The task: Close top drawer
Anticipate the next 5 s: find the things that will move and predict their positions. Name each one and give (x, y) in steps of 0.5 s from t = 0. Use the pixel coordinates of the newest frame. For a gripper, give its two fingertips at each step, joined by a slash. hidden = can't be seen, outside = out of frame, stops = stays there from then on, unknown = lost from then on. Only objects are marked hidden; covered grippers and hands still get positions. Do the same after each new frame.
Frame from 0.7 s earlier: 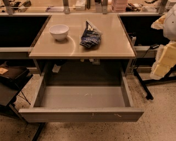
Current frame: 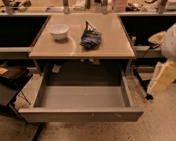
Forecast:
gray drawer: (83, 92) (83, 92) (83, 92) (83, 92) (83, 92) (83, 92) (83, 92) (83, 88) (83, 83) (83, 80) (83, 79)
robot gripper with yellow fingers: (150, 93)/(149, 40) (143, 111)/(141, 66) (137, 129)/(133, 93) (129, 140)/(123, 115) (122, 140)/(117, 121) (114, 140)/(110, 125) (106, 140)/(103, 124) (104, 140)/(106, 115) (103, 138)/(108, 107) (103, 136)/(110, 102) (103, 132)/(110, 100)

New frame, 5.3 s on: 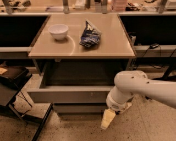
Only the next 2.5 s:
gray drawer: (83, 79) (83, 77) (83, 74) (83, 71) (83, 68) (84, 67)
robot gripper with yellow fingers: (103, 128)/(110, 97) (103, 121)/(110, 92) (101, 114)/(108, 87) (98, 107)/(106, 82) (98, 105)/(106, 80) (97, 101)/(105, 77)

